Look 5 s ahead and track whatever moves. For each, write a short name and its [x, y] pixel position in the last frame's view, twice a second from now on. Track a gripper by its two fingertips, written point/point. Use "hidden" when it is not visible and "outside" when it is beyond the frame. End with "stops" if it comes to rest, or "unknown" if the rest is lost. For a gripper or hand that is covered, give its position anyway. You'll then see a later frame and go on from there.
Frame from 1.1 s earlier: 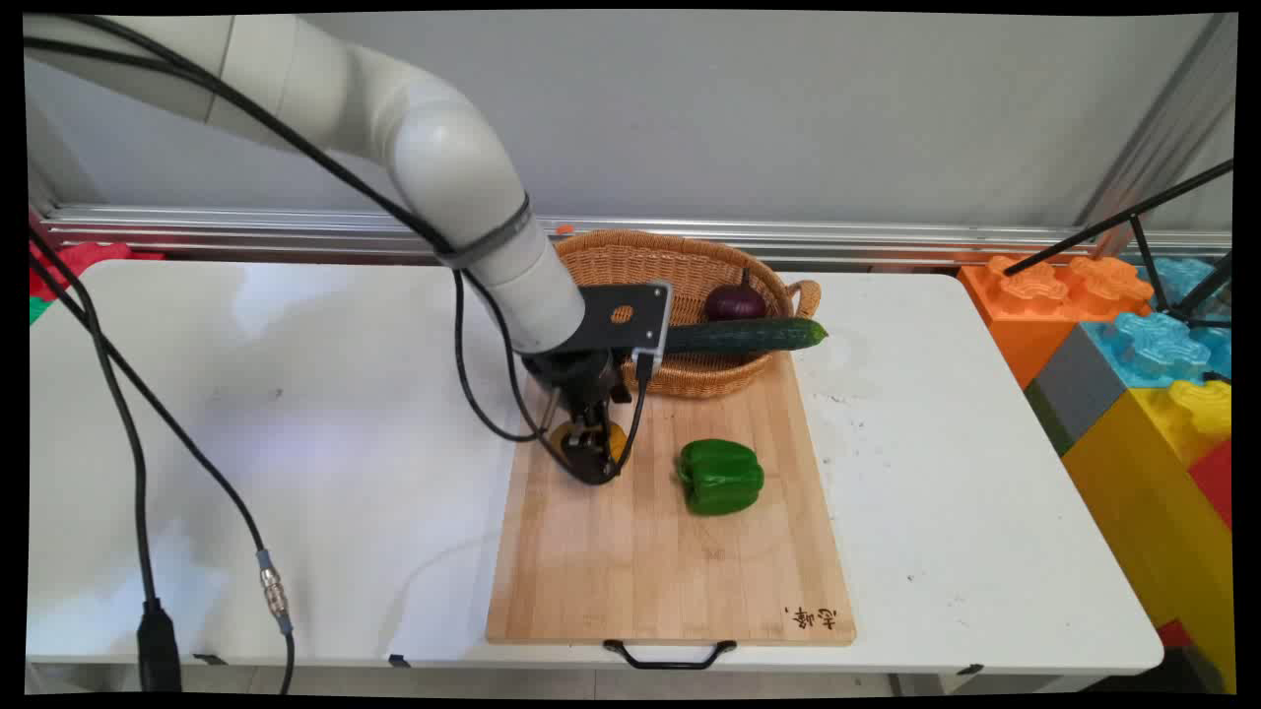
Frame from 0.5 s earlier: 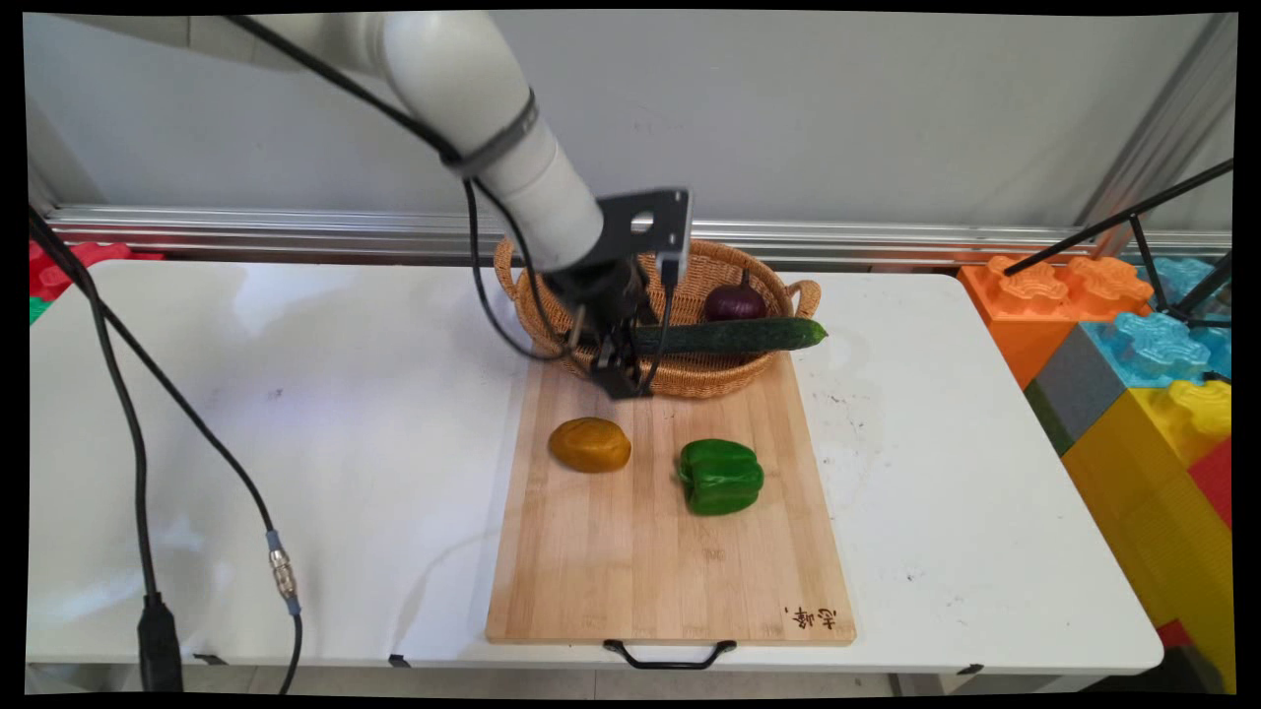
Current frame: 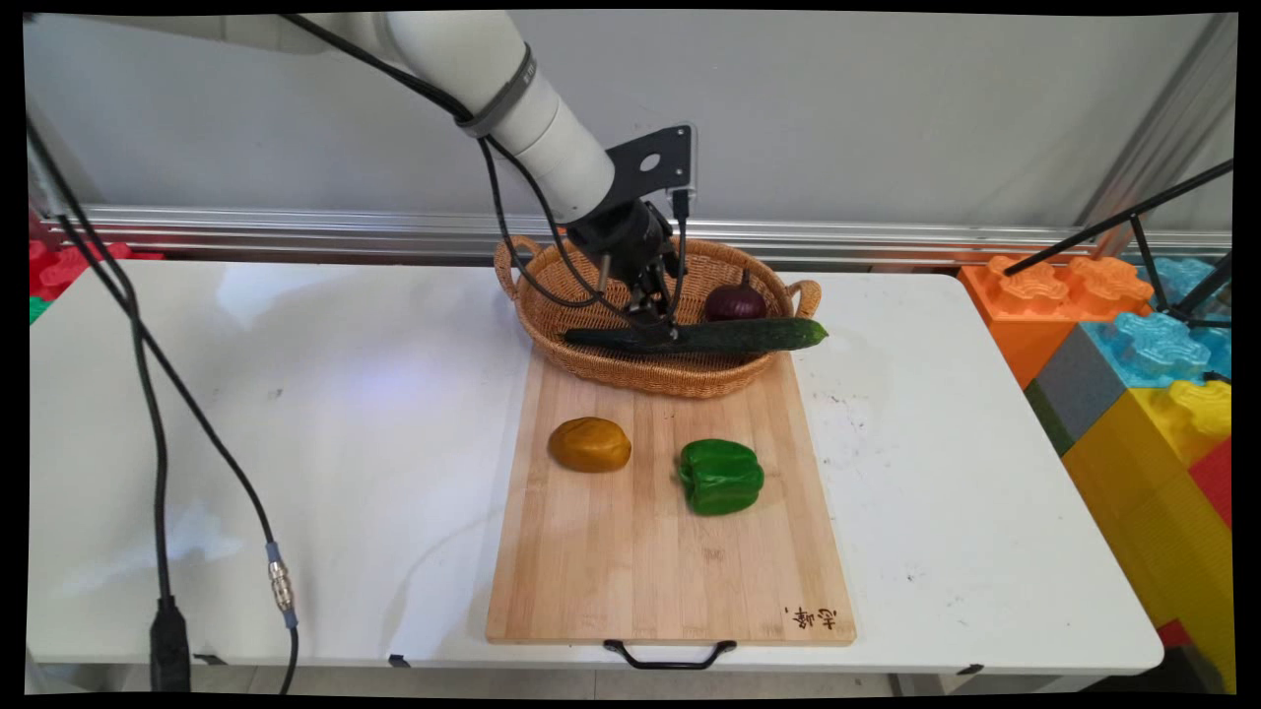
dark green cucumber: [696, 339] [696, 339] [695, 337] [694, 323] [695, 267] [727, 242] [755, 303] [752, 405] [719, 482] [696, 528] [681, 544]
black robot gripper: [660, 341]/[656, 301] [679, 353]/[673, 314] [687, 353]/[682, 324] [686, 337]/[682, 313] [686, 283]/[682, 256] [717, 258]/[713, 228] [743, 321]/[737, 287] [740, 423]/[735, 388] [708, 501]/[708, 464] [684, 546]/[687, 510] [669, 564]/[673, 526]

